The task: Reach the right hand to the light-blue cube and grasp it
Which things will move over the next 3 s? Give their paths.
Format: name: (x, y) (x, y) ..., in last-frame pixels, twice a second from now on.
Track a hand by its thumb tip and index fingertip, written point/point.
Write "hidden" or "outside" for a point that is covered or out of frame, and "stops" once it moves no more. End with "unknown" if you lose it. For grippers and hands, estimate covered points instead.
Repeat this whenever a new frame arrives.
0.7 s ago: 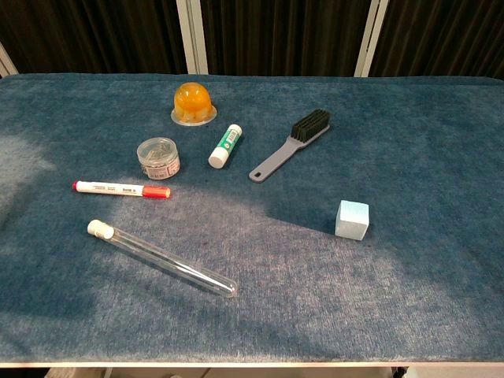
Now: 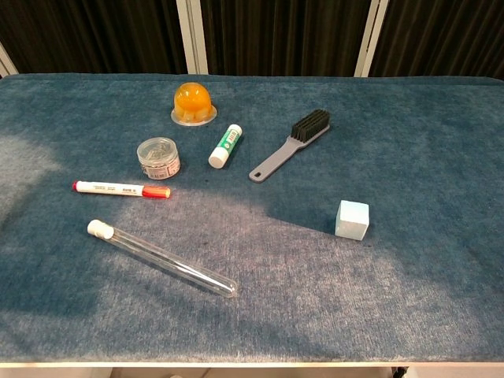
right robot hand: outside (502, 240)/(491, 126) (447, 253)/(411, 175) (413, 249)/(394, 196) (383, 246)/(368, 201) (366, 242)/(358, 204) (352, 240)/(354, 206)

